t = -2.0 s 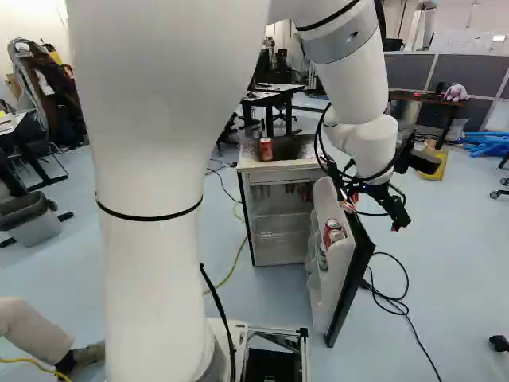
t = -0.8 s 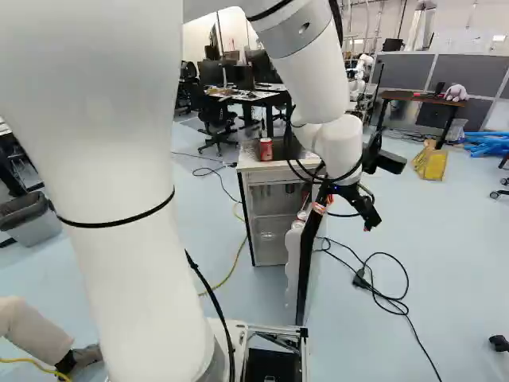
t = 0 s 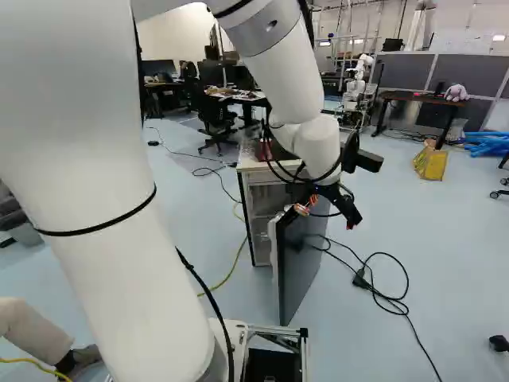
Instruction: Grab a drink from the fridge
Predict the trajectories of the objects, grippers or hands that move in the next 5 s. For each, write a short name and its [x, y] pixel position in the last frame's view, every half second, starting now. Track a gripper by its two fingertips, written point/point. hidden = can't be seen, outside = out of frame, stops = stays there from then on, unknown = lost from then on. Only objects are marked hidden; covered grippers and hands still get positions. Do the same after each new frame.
black mini fridge door: [300, 247] [297, 245] [296, 242] [293, 237] [291, 232] [290, 230] [288, 228] [288, 227] stops
robot's right gripper: [319, 206]/[352, 229] [308, 206]/[341, 227] [297, 206]/[330, 226] [287, 205]/[319, 223] [276, 203]/[309, 219] [269, 200]/[301, 213] [268, 203]/[300, 216] [268, 205]/[299, 218] [265, 202]/[296, 214] [262, 199]/[292, 210] [259, 196]/[289, 205]

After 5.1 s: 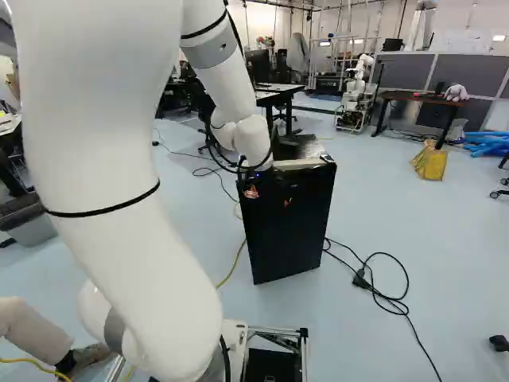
robot's right gripper: [258, 195]/[288, 204] [255, 192]/[285, 199] [253, 188]/[282, 195] [251, 185]/[280, 191] [251, 183]/[280, 189] [251, 182]/[280, 188] [245, 189]/[275, 195] [240, 190]/[271, 195] [237, 179]/[269, 184] [237, 163]/[270, 167] [238, 147]/[272, 150]

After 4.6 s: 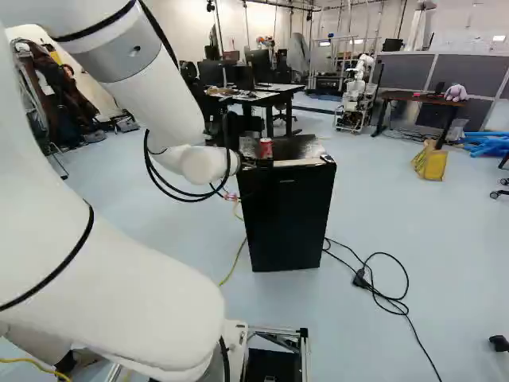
robot's right gripper: [237, 159]/[270, 163] [238, 144]/[272, 148] [239, 144]/[273, 147] [241, 152]/[273, 156] [243, 158]/[274, 161] [245, 158]/[275, 161] [248, 155]/[278, 159] [251, 154]/[280, 157] [253, 152]/[281, 155] [255, 148]/[283, 151] [257, 147]/[284, 150]

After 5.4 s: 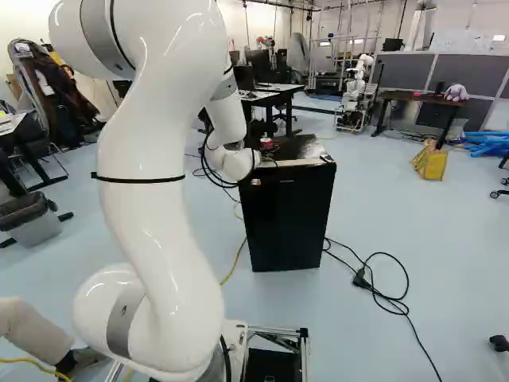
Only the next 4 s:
red soda can: [266, 148] [266, 143] [266, 139] [266, 137] [262, 140] [257, 145] [248, 156] [239, 170] [235, 180]
robot's right gripper: [260, 146]/[281, 148] [266, 145]/[276, 146] [266, 138]/[276, 139] [265, 134]/[276, 135] [262, 136]/[273, 137] [256, 142]/[267, 143] [246, 153]/[258, 154] [238, 166]/[251, 167] [233, 176]/[246, 176]

